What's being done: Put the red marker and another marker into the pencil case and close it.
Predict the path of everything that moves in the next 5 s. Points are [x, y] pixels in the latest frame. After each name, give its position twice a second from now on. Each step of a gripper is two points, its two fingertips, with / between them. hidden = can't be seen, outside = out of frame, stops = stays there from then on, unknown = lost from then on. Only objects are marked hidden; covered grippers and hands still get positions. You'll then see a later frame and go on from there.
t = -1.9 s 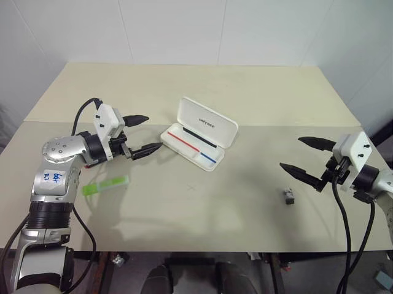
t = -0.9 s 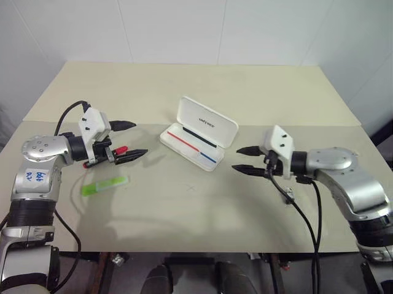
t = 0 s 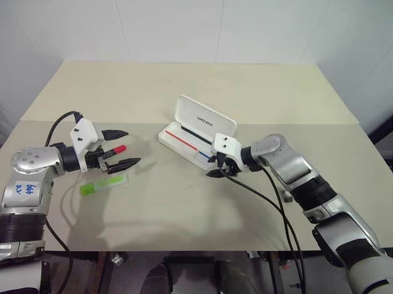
white pencil case: [198, 135] [196, 134] [181, 135] [203, 153] [218, 161] stops
left gripper: [129, 134]/[141, 159] [129, 131]/[142, 157] [129, 130]/[142, 156] [129, 129]/[142, 155] [135, 133]/[148, 158] [137, 132]/[150, 157] [137, 132]/[150, 157] [127, 134]/[140, 160] [103, 145]/[117, 169] [88, 144]/[102, 166] [91, 141]/[102, 161]
right gripper: [208, 161]/[206, 175] [201, 163]/[199, 174] [198, 164]/[197, 170] [228, 181]/[227, 187] [242, 189]/[241, 195] [241, 187]/[239, 193] [230, 182]/[232, 194] [233, 176]/[238, 196] [234, 145]/[234, 177] [232, 134]/[230, 170] [229, 138]/[225, 173]

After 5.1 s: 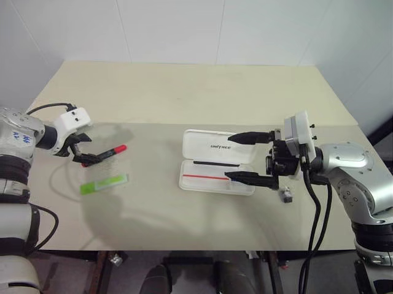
black marker with red cap: [104, 157] [104, 157] [106, 156] [129, 159] [163, 162] [199, 163] [214, 164] stops
left gripper: [91, 140]/[102, 160] [96, 151]/[104, 167] [101, 156]/[104, 161] [122, 157]/[125, 164] [157, 159]/[159, 167] [191, 160]/[193, 167] [209, 158]/[210, 170] [216, 153]/[215, 176] [196, 154]/[194, 182] [134, 155]/[130, 184] [98, 164]/[95, 190]
right gripper: [228, 138]/[224, 173] [228, 137]/[222, 171] [228, 137]/[222, 171] [234, 136]/[228, 168] [244, 143]/[236, 173] [256, 151]/[246, 179] [260, 152]/[249, 180] [259, 148]/[247, 176] [253, 146]/[242, 173] [238, 142]/[231, 172] [217, 141]/[214, 176]

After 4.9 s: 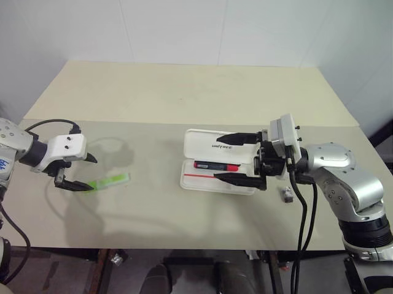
green highlighter: [104, 184] [104, 184] [107, 183] [126, 180] [174, 170] [201, 172] [206, 178] [207, 180] stops
left gripper: [97, 162]/[94, 189] [103, 171]/[98, 195] [104, 176]/[103, 191] [123, 175]/[122, 186] [170, 165]/[169, 177] [196, 167]/[195, 179] [202, 174]/[200, 186] [213, 163]/[209, 186] [203, 155]/[197, 183] [187, 150]/[181, 179] [179, 148]/[174, 177]
right gripper: [216, 140]/[213, 175] [219, 143]/[218, 179] [222, 141]/[219, 176] [225, 143]/[222, 177] [235, 149]/[229, 180] [242, 152]/[232, 181] [243, 151]/[232, 179] [244, 151]/[232, 178] [263, 153]/[247, 176] [283, 170]/[266, 186] [289, 186]/[275, 199]

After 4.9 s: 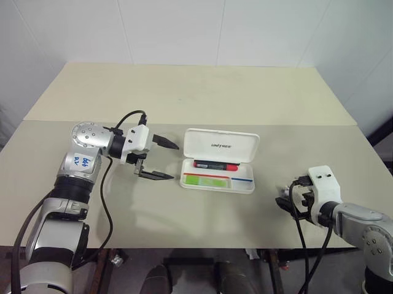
white pencil case: [218, 161] [218, 161] [218, 161] [218, 161] [218, 161] [218, 161] [218, 161] [218, 161] [218, 161] [219, 162] [219, 170]
small grey and white eraser: [287, 195] [282, 191] [269, 176] [246, 174] [239, 181] [240, 184] stops
left gripper: [179, 148]/[174, 178] [179, 145]/[174, 175] [175, 144]/[172, 175] [169, 146]/[167, 177] [165, 146]/[164, 177] [166, 144]/[165, 176] [162, 144]/[162, 168] [155, 145]/[156, 157] [163, 135]/[163, 139] [178, 134]/[179, 136] [189, 154]/[189, 157]
right gripper: [290, 186]/[275, 200] [285, 188]/[276, 195] [272, 174]/[266, 180] [249, 170]/[246, 178] [239, 170]/[237, 182] [235, 154]/[233, 178] [244, 148]/[241, 177] [260, 147]/[255, 177] [265, 146]/[259, 176] [263, 146]/[256, 176] [261, 146]/[253, 175]

